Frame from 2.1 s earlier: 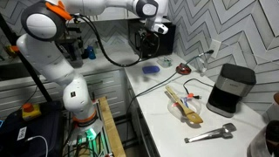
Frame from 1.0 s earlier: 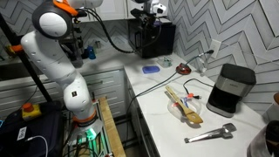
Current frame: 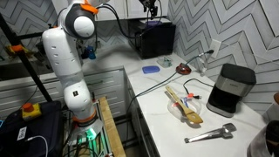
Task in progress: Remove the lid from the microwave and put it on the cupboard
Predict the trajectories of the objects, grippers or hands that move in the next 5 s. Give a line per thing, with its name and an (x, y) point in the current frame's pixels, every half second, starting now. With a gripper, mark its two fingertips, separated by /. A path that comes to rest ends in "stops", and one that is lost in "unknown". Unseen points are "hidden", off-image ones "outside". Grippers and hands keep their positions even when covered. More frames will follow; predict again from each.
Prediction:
gripper: (152, 20)/(146, 13) (154, 20)/(149, 13) (154, 26)/(150, 19) (154, 27)/(152, 21) (155, 27)/(153, 23) (154, 26)/(153, 24) (154, 26)/(154, 26) (156, 24)/(154, 20) (158, 27)/(154, 20) (157, 27)/(155, 24) (156, 26)/(156, 26)

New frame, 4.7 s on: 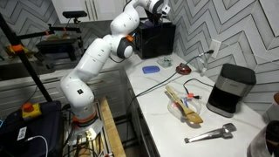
purple plastic lid: (152, 23) (152, 23) (152, 23) (152, 23) (152, 23) (151, 22) (151, 21) (155, 11) (153, 12) (154, 11) (157, 16)
gripper: (156, 26)/(156, 26) (157, 25)/(157, 25) (158, 23)/(157, 20) (161, 23)/(158, 18) (161, 28)/(158, 22) (159, 27)/(157, 25) (158, 23)/(158, 22) (164, 10)/(163, 9) (161, 14)/(161, 14) stops

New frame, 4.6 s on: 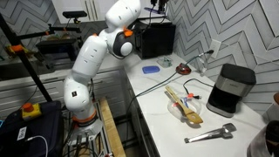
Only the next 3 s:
purple plastic lid: (154, 11) (157, 17) (161, 24) (166, 33) (167, 40) (164, 45) (163, 46)
gripper: (160, 14)/(159, 13) (162, 14)/(161, 13) (168, 22)/(167, 21) (173, 37)/(172, 36) (174, 38)/(174, 38) (168, 44)/(168, 44) (170, 43)/(169, 42)

